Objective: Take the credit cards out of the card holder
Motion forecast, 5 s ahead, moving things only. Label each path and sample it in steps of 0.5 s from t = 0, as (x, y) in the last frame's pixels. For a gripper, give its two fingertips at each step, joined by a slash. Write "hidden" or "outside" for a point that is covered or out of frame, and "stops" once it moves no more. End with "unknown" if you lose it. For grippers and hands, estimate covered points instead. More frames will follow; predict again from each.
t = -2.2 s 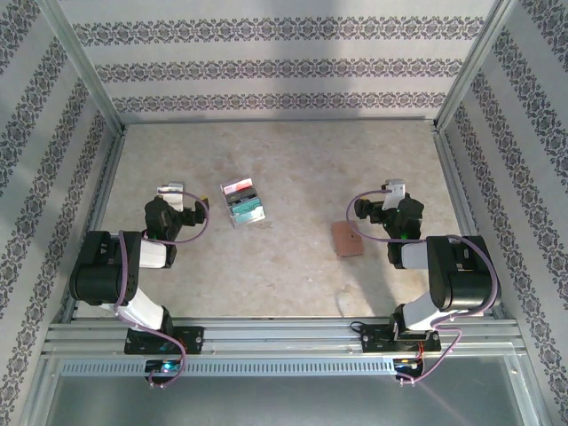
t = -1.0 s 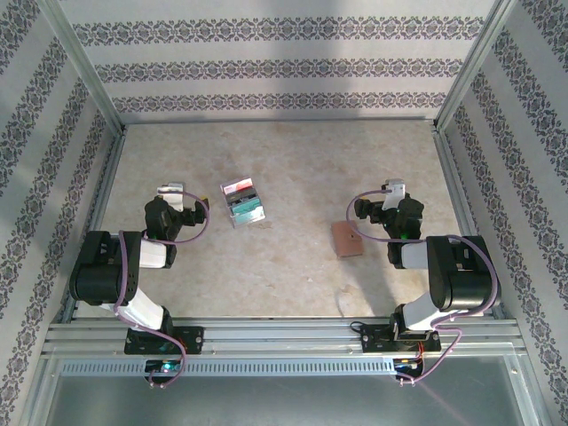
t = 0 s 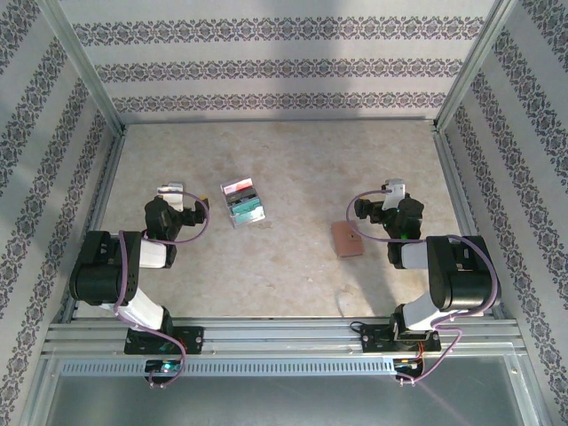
brown leather card holder: (347, 239) (347, 239) (347, 239) (347, 239) (347, 239) (347, 239) (347, 240) (339, 240) (335, 241) (327, 240) (319, 240)
robot's left gripper: (174, 195)/(202, 197) (169, 195)/(198, 196) (148, 190)/(180, 183) (200, 209)/(230, 206) (235, 219)/(264, 218) (238, 220)/(267, 219) (239, 221)/(268, 220) (241, 218)/(270, 217) (243, 218)/(271, 216) (245, 220)/(274, 218) (257, 222)/(280, 221)
robot's right gripper: (361, 195)/(390, 192) (364, 193)/(393, 191) (368, 189)/(399, 191) (373, 196)/(404, 203) (358, 216)/(384, 225) (350, 234)/(372, 242) (343, 235)/(363, 242) (337, 238)/(354, 244) (333, 241)/(345, 246) (332, 240)/(343, 245) (320, 237)/(334, 244)

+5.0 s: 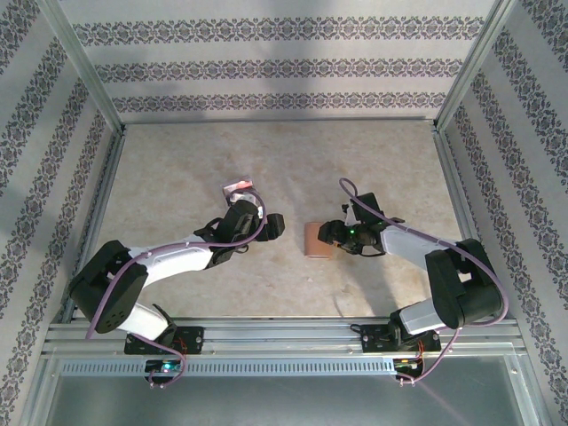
brown leather card holder: (319, 240) (319, 240) (314, 240) (315, 237) (316, 227) (313, 216) (310, 209) (307, 205) stops
robot's left gripper: (257, 222)/(280, 221) (257, 222)/(280, 221) (257, 222)/(280, 221) (258, 223)/(281, 221) (259, 224)/(280, 222) (282, 220)/(298, 222) (298, 218)/(310, 221) (304, 215)/(309, 217) (303, 213)/(305, 214) stops
robot's right gripper: (320, 237)/(334, 244) (319, 227)/(331, 233) (322, 230)/(322, 230) (322, 226)/(322, 226) (321, 214)/(321, 214) (321, 202)/(321, 202) (318, 197)/(318, 197) (315, 192)/(315, 192) (314, 191)/(317, 194) (316, 198)/(327, 204) (303, 197)/(315, 202)

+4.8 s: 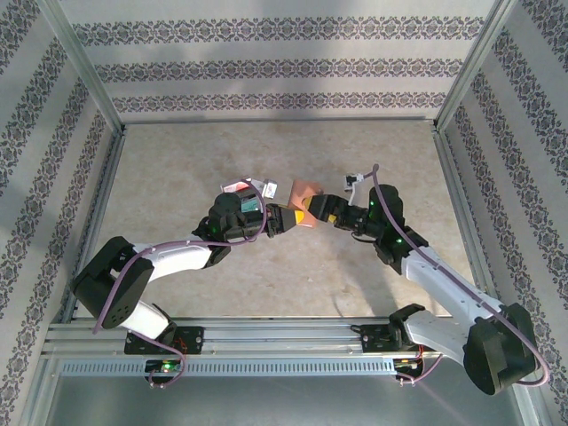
brown leather card holder: (304, 203) (304, 208) (305, 209) (307, 210) (304, 210) (303, 211) (295, 209) (290, 207) stops
robot's left gripper: (301, 213)/(303, 214) (301, 216)/(303, 218) (301, 218)/(304, 220) (293, 221)/(298, 223) (293, 217)/(297, 220) (294, 219)/(297, 221) (288, 218)/(290, 219) stops
robot's right gripper: (306, 202)/(318, 207) (304, 195)/(314, 200) (305, 197)/(310, 200) (309, 198)/(311, 200) (306, 198)/(308, 199) (304, 199)/(306, 200) (305, 200)/(312, 204) (301, 208)/(311, 211) (293, 208)/(302, 211) stops

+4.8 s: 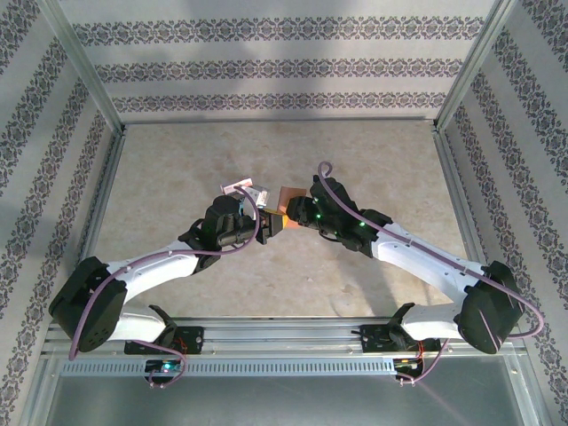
brown leather card holder: (290, 207) (290, 208) (290, 208) (291, 208) (291, 208) (291, 208) (292, 207) (293, 207) (295, 206) (301, 201) (302, 194)
robot's left gripper: (284, 217)/(286, 218) (284, 216)/(286, 217) (283, 216)/(286, 218) (284, 217)/(286, 218) (284, 216)/(286, 218) (283, 216)/(286, 217) (285, 218)/(288, 219) (286, 218)/(288, 219) (287, 215)/(289, 216) (294, 211)/(295, 213) (296, 206)/(297, 207)
robot's right gripper: (290, 207)/(300, 210) (293, 207)/(299, 209) (295, 208)/(298, 209) (296, 208)/(299, 209) (302, 208)/(303, 209) (307, 208)/(309, 209) (321, 209)/(327, 211) (309, 206)/(324, 210) (314, 211)/(326, 214) (313, 206)/(321, 208) (313, 199)/(317, 199)

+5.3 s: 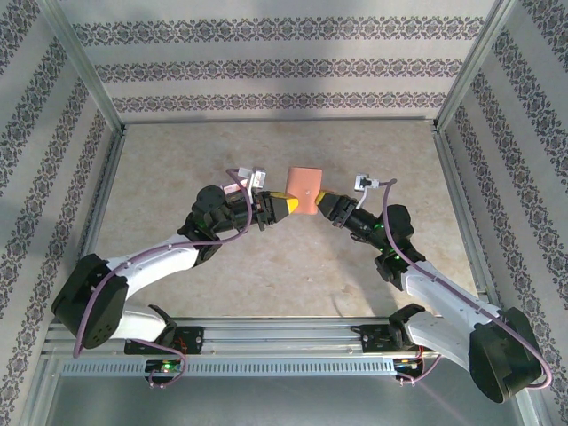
brown leather card holder: (303, 190) (297, 194) (288, 209) (289, 209) (291, 209) (292, 209) (292, 210) (294, 212) (297, 212) stops
robot's left gripper: (297, 201)/(298, 202) (298, 202)/(301, 206) (298, 204)/(305, 211) (298, 205)/(303, 209) (298, 205)/(303, 208) (299, 205)/(302, 208) (298, 205)/(302, 208) (297, 206)/(303, 211) (298, 212)/(303, 214) (297, 216)/(301, 217) (298, 221)/(301, 222)
robot's right gripper: (313, 194)/(316, 194) (310, 198)/(310, 198) (306, 208)/(306, 208) (307, 207)/(308, 207) (307, 207)/(311, 206) (307, 208)/(310, 207) (309, 207)/(310, 206) (312, 208)/(312, 208) (321, 208)/(322, 208) stops

